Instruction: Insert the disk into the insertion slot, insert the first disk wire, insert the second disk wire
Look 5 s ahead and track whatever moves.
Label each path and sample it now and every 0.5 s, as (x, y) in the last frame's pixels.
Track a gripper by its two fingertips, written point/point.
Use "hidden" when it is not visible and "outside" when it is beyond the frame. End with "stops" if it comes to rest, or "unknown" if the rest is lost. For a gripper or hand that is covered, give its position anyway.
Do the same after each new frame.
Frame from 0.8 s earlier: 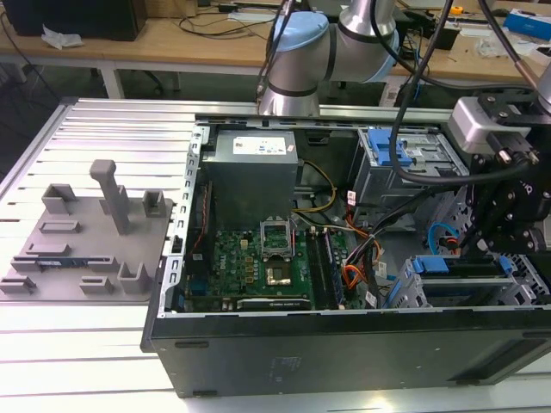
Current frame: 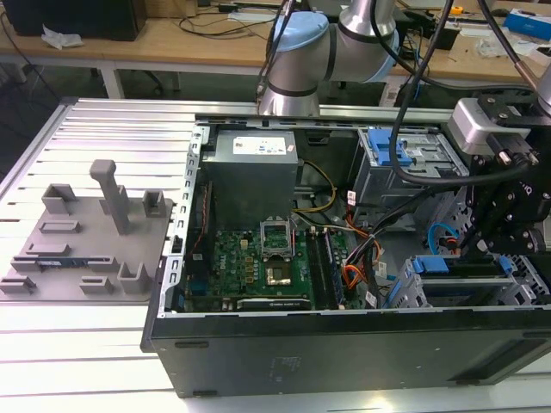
gripper: (470, 249)/(472, 254) (470, 250)/(472, 254) (469, 250)/(472, 255) (469, 251)/(471, 255) (469, 252)/(471, 256) (467, 254)/(469, 259) (462, 250)/(469, 264) (469, 235)/(479, 255) (475, 229)/(486, 249) (475, 229)/(486, 249) (478, 234)/(483, 243)

